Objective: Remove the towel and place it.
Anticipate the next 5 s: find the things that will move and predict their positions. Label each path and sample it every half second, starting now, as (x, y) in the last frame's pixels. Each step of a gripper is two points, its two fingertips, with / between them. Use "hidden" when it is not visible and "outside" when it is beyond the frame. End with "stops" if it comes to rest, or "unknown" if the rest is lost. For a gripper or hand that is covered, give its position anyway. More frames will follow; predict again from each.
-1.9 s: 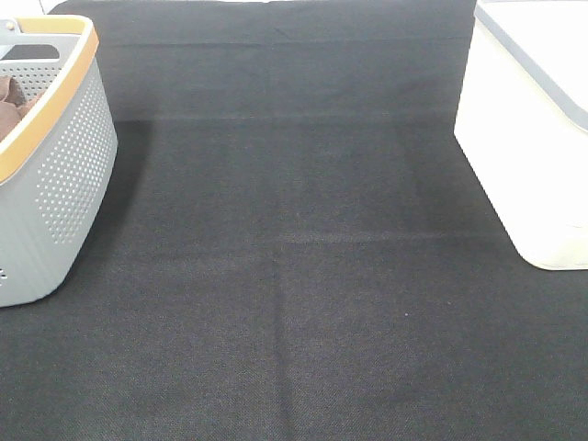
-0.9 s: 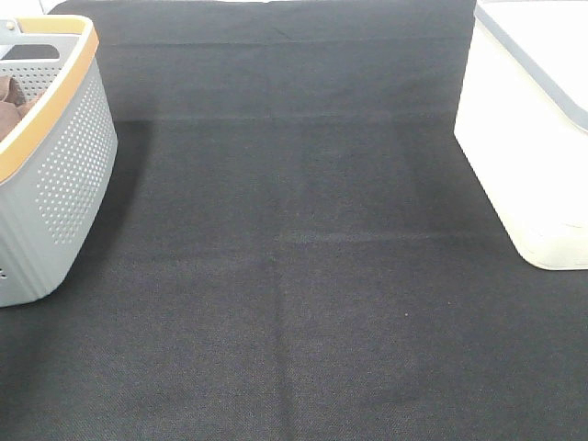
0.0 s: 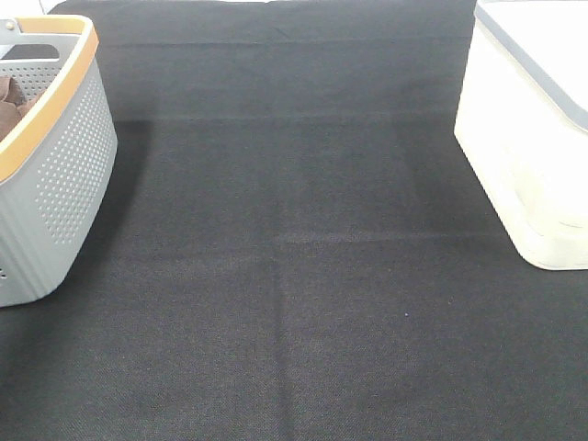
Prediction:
brown towel: (6, 119) (6, 119) (6, 119) (6, 119) (6, 110) (12, 83) (31, 49) (112, 36) (184, 44) (393, 78) (311, 81)
right gripper: outside outside outside outside outside outside outside outside outside (480, 103)/(459, 44) (406, 112)/(390, 44)

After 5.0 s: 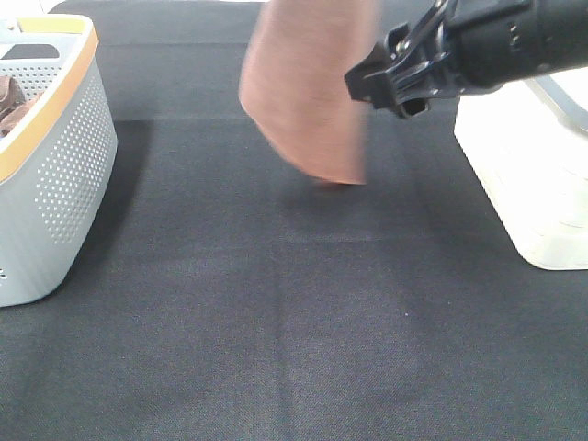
brown towel: (311, 81) (341, 76) (321, 87) (297, 98) (288, 104) (300, 105) (301, 103) (321, 97) (335, 92) (326, 90) (317, 87)
right gripper: (406, 112)/(390, 44) (385, 147)/(362, 72) (391, 160)/(360, 94) (433, 116)/(404, 55) (348, 79)/(325, 21) (252, 106)/(219, 46) (229, 156)/(191, 101) (267, 158)/(236, 110) (300, 129)/(276, 81) (311, 104)/(291, 53) (321, 80)/(307, 26)

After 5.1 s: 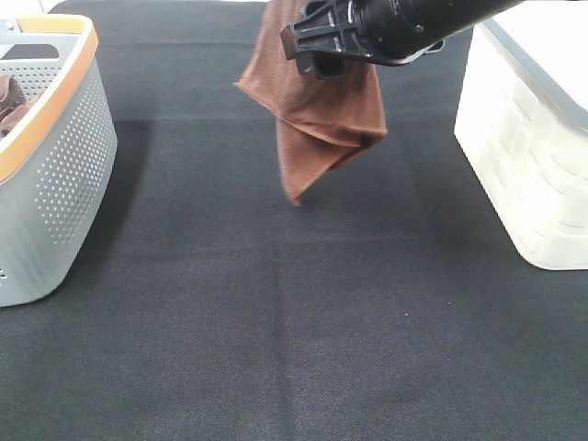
brown towel: (314, 86) (326, 94) (310, 89) (319, 92) (364, 93) (400, 105) (367, 95) (335, 86) (360, 96) (303, 80) (322, 90)
right gripper: (324, 74)/(311, 18) (318, 49)/(308, 11) (244, 70)/(225, 18) (191, 118)/(161, 46) (237, 118)/(213, 57) (279, 107)/(259, 47) (303, 104)/(284, 43) (317, 104)/(297, 44) (331, 97)/(312, 39) (344, 104)/(325, 46) (347, 106)/(329, 46)

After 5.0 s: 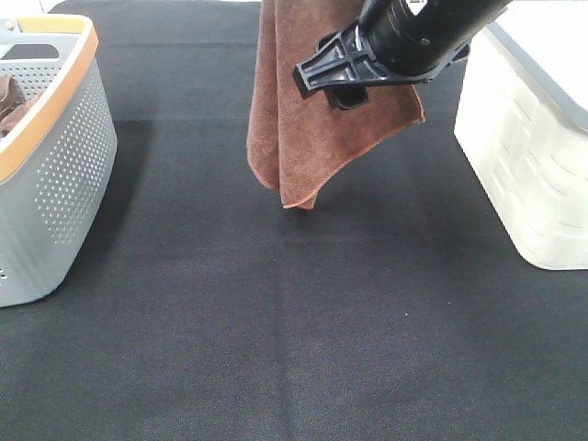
brown towel: (322, 90) (301, 90) (301, 96) (302, 93) (297, 82) (294, 93) (293, 113) (291, 132) (288, 123) (281, 85) (289, 74)
right gripper: (347, 106)/(329, 46) (356, 113)/(337, 53) (340, 100)/(322, 40) (340, 96)/(326, 47) (360, 102)/(352, 74) (382, 116)/(379, 98) (405, 133)/(407, 122) (427, 149)/(435, 146) (405, 83)/(413, 81) (358, 28)/(365, 26) outside

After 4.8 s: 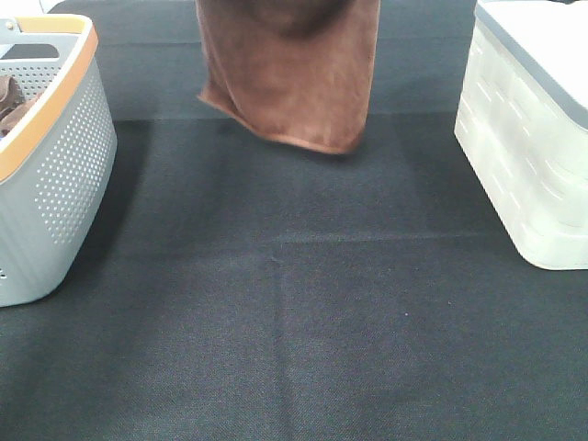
brown towel: (290, 61) (287, 95) (289, 132) (291, 168) (294, 195) (290, 223) (287, 241) stops
left gripper: outside (174, 53)/(181, 53) (165, 106)/(174, 106) (158, 167)/(167, 167) (160, 239)/(169, 239) (147, 248)/(180, 255) (143, 248)/(197, 261) outside outside outside outside
right gripper: outside (386, 74)/(393, 74) (397, 133)/(405, 132) (408, 193)/(417, 192) (419, 236)/(427, 235) (414, 255)/(455, 252) (421, 252)/(476, 247) outside outside outside outside

